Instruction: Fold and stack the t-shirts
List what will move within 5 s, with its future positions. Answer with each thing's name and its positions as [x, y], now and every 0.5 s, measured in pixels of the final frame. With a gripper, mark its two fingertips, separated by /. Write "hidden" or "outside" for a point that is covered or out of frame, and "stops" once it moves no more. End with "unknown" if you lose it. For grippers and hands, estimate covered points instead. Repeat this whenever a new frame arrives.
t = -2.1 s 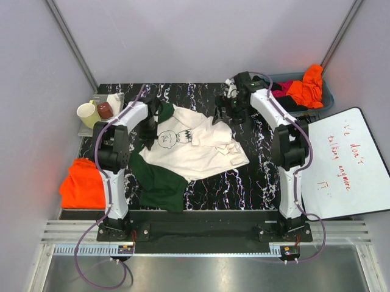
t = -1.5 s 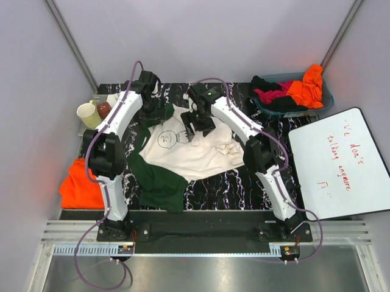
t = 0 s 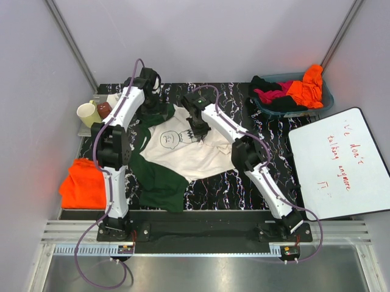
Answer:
white and green Charlie Brown t-shirt: [180, 155] [180, 155] [181, 153] [191, 132] [182, 110] [196, 101] [194, 128] [191, 156] [191, 161] [193, 160] [192, 166]
robot's left gripper: [147, 119]/[164, 118] [147, 122]/[164, 123] [148, 120]/[148, 120] [120, 77]/[120, 77] [94, 45]/[94, 45] [65, 44]/[65, 44] [83, 32]/[83, 32] [149, 89]/[149, 89] [149, 105]/[149, 105] [141, 121]/[141, 121] [137, 135]/[137, 135]
robot's right gripper: [201, 140]/[201, 140] [205, 132]/[205, 132] [213, 127]/[213, 127] [263, 81]/[263, 81] [272, 65]/[272, 65] [317, 71]/[317, 71] [288, 72]/[288, 72] [244, 104]/[244, 104] [244, 107]/[244, 107] [248, 108]/[248, 108] [250, 130]/[250, 130]

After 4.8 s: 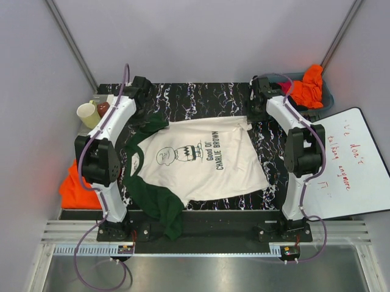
white and green Charlie Brown t-shirt: [193, 164] [192, 169] [192, 170] [192, 170] [192, 170] [192, 170] [195, 167] [202, 164] stops
robot's left gripper: [138, 128]/[138, 128] [133, 149]/[140, 148] [124, 140]/[145, 138] [138, 139]/[138, 139] [132, 144]/[150, 142] [138, 141]/[156, 138] [142, 133]/[161, 128] [147, 147]/[162, 142] [153, 151]/[163, 142] [161, 142]/[162, 141] [155, 125]/[155, 125]
robot's right gripper: [250, 123]/[250, 123] [249, 135]/[250, 135] [239, 130]/[257, 130] [230, 122]/[245, 124] [225, 121]/[239, 123] [229, 134]/[235, 135] [238, 133]/[238, 133] [247, 131]/[247, 131] stops

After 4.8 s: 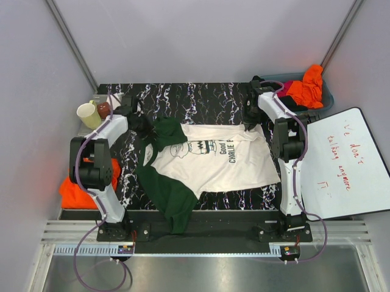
robot's left gripper: [158, 136]/[158, 136] [155, 137]/[155, 137] [157, 159]/[158, 158] [145, 153]/[163, 142] [161, 147]/[173, 141] [167, 143]/[167, 143] [148, 145]/[156, 140] [172, 136]/[189, 136] [163, 144]/[178, 145] [171, 149]/[175, 150] [173, 152]/[173, 152]

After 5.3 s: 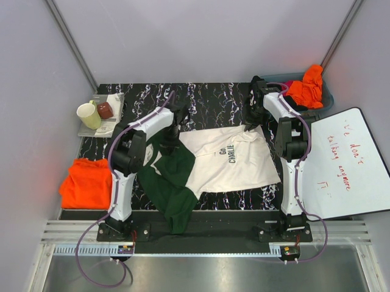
white and green Charlie Brown t-shirt: [204, 167] [204, 167] [204, 167] [204, 167] [203, 167] [203, 167] [203, 166] [197, 161] [187, 152] stops
robot's left gripper: [168, 155]/[168, 155] [153, 158]/[153, 158] [161, 137]/[161, 137] [175, 146]/[175, 146] [162, 154]/[162, 154] [161, 148]/[161, 148] [164, 145]/[164, 145] [159, 135]/[159, 135] [151, 122]/[151, 122] [135, 121]/[153, 113] [133, 175]/[152, 166]
robot's right gripper: [246, 131]/[246, 131] [246, 131]/[246, 131] [246, 131]/[246, 131] [246, 131]/[246, 131] [246, 131]/[246, 131] [246, 131]/[246, 131] [236, 129]/[250, 132] [235, 127]/[252, 131] [238, 116]/[256, 119] [239, 127]/[256, 130] [243, 157]/[260, 163]

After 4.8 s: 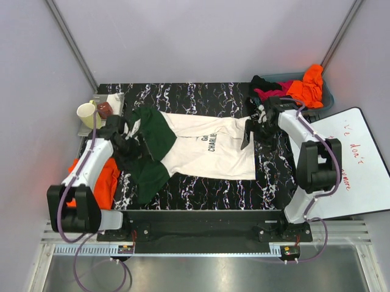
robot's left gripper: [134, 168]/[152, 159] [136, 187]/[155, 182] [145, 189]/[145, 189] [163, 178]/[163, 178] [180, 190]/[195, 198] [155, 182]/[164, 182] [147, 165]/[147, 165] [140, 168]/[140, 168] [134, 170]/[134, 170] [132, 170]/[132, 170] [126, 170]/[126, 170]
robot's right gripper: [242, 148]/[259, 153] [244, 172]/[258, 180] [241, 170]/[254, 178] [244, 169]/[244, 169] [243, 168]/[243, 169] [242, 167]/[242, 167] [243, 163]/[243, 163] [243, 154]/[244, 154] [248, 152]/[248, 153] [248, 153]/[249, 154] [252, 154]/[253, 154]

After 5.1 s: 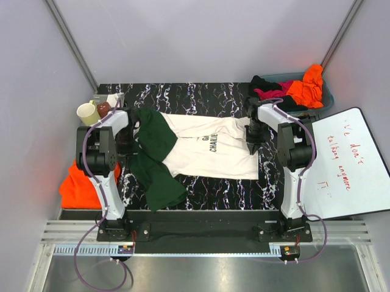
robot's left gripper: [127, 167]/[127, 167] [141, 165]/[141, 165] [142, 174]/[142, 174] [133, 176]/[133, 176] [137, 158]/[137, 158] [141, 166]/[158, 165] [146, 188]/[168, 193] [149, 204]/[169, 213] [153, 207]/[166, 215] [154, 209]/[154, 210] [156, 192]/[156, 192]
robot's right gripper: [252, 153]/[253, 154] [252, 153]/[253, 153] [251, 150]/[252, 150] [252, 150]/[253, 150] [251, 148]/[253, 148] [242, 139]/[257, 141] [250, 168]/[260, 175] [248, 160]/[258, 169] [250, 163]/[260, 171] [254, 172]/[254, 172] [254, 163]/[254, 163]

